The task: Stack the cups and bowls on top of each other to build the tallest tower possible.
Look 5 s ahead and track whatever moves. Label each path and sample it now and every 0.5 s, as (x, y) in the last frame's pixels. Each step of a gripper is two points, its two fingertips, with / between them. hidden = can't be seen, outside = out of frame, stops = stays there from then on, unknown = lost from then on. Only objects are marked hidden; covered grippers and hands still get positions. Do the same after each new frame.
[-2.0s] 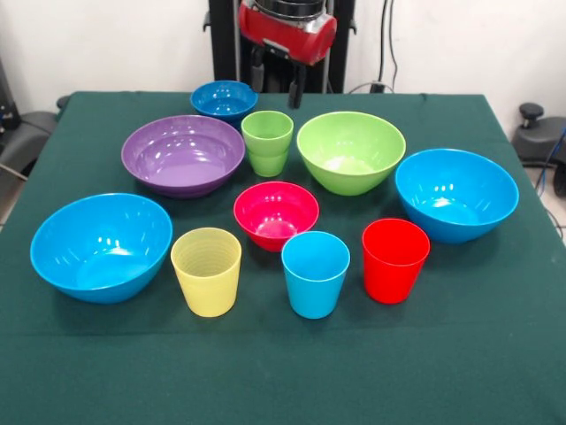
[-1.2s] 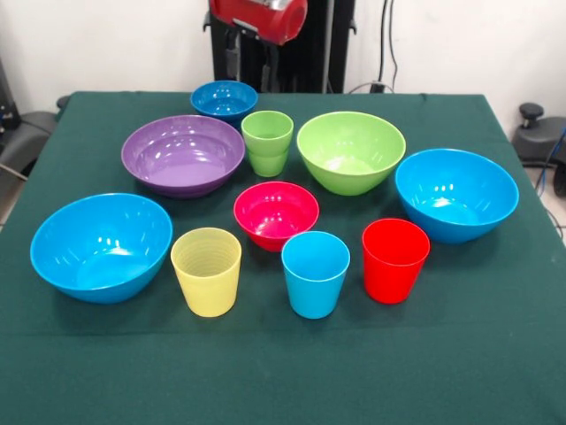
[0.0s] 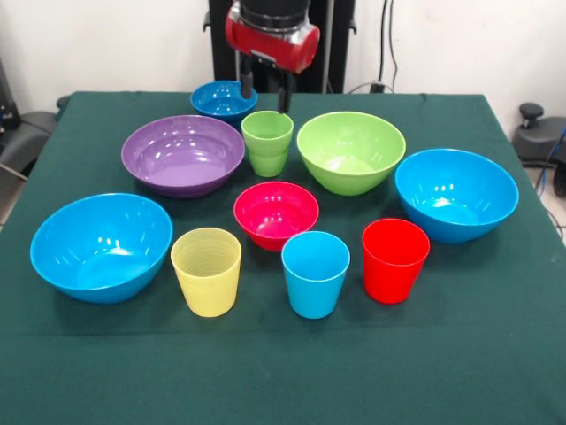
green cup: (267, 143) (267, 143) (265, 141) (266, 139) (264, 139) (262, 138) (259, 142) (254, 152) (254, 157) stops
green bowl: (351, 152) (351, 152) (339, 149) (330, 146) (324, 143) (320, 142) (323, 142) (338, 141) (355, 144) stops
purple bowl: (183, 156) (183, 156) (183, 156) (183, 156) (180, 157) (179, 158) (175, 158) (168, 161) stops
gripper: (282, 112)/(255, 101) (292, 137)/(266, 127) (291, 153)/(267, 145) (290, 170)/(266, 161) (288, 174)/(263, 166) (283, 173)/(259, 164) (279, 172)/(255, 162) (270, 162)/(245, 152) (264, 151)/(238, 139) stops

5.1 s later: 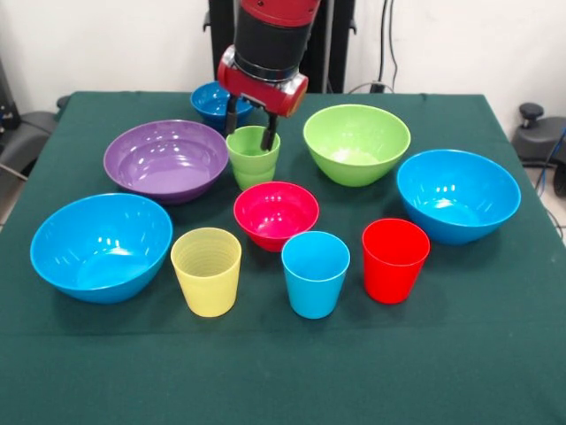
gripper: (265, 148)/(238, 136) (265, 139)/(238, 127) (269, 141)/(242, 128) (286, 141)/(259, 129) (292, 141)/(264, 130) (296, 148)/(269, 137) (299, 154)/(273, 143) (301, 159)/(276, 148) (295, 157)/(270, 147) (286, 155)/(262, 144) (284, 154)/(259, 143)

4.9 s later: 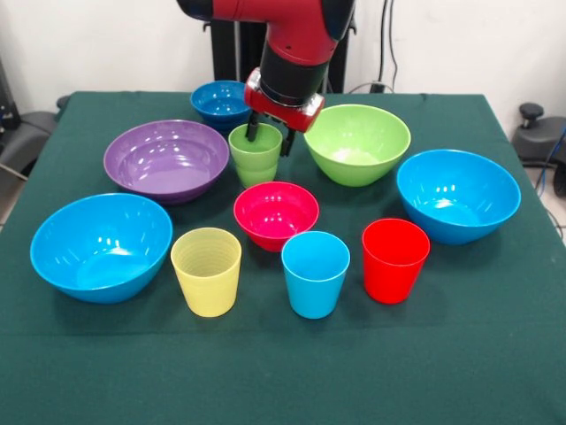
gripper: (284, 154)/(259, 143) (283, 154)/(259, 143) (284, 156)/(259, 145) (284, 157)/(259, 146) (283, 157)/(259, 146) (283, 157)/(259, 146) (284, 157)/(259, 146) (284, 157)/(259, 146) (287, 166)/(262, 155) (288, 169)/(262, 158) (288, 171)/(262, 161)

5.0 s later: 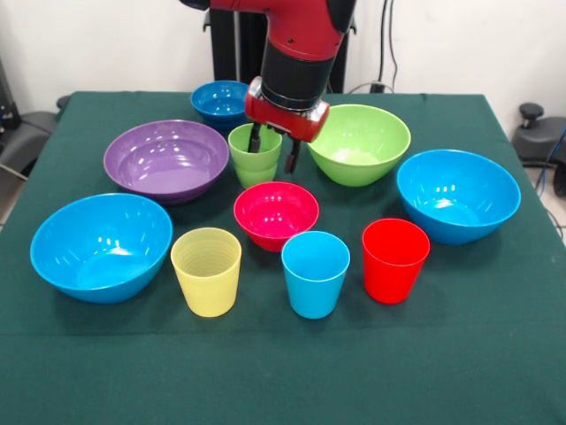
gripper: (288, 171)/(262, 161) (288, 173)/(261, 163) (285, 174)/(259, 163) (285, 174)/(258, 163) (283, 172)/(256, 161) (281, 170)/(254, 159) (278, 168)/(253, 158) (265, 162)/(265, 162) (265, 162)/(265, 162) (269, 161)/(269, 161) (271, 160)/(271, 160)

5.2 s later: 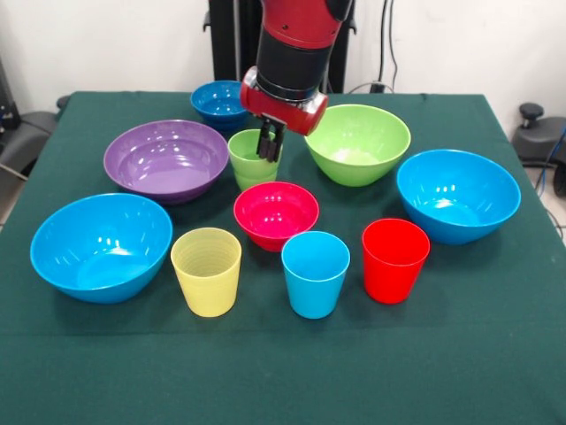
gripper: (271, 160)/(271, 160) (274, 160)/(274, 160) (274, 161)/(273, 160) (287, 166)/(260, 155) (287, 167)/(261, 156) (290, 170)/(265, 159) (291, 171)/(267, 160) (291, 172)/(267, 161) (292, 171)/(268, 161) (292, 171)/(268, 161) (278, 165)/(278, 165)

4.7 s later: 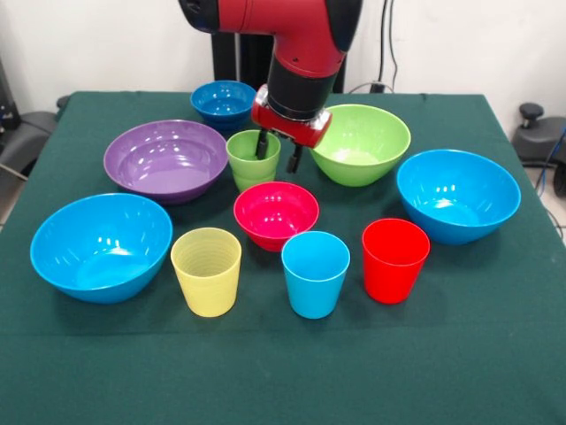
green cup: (254, 162) (253, 154) (251, 153) (251, 153) (250, 151) (249, 146) (254, 137) (265, 118) (278, 93) (305, 77) (344, 74)
gripper: (292, 171)/(268, 161) (277, 164)/(277, 164) (275, 163)/(275, 163) (274, 163)/(274, 163) (273, 162)/(273, 162) (273, 158)/(273, 158) (277, 152)/(277, 152) (287, 138)/(287, 138) (297, 113)/(297, 113) (330, 90)/(330, 90) (381, 87)/(381, 87)

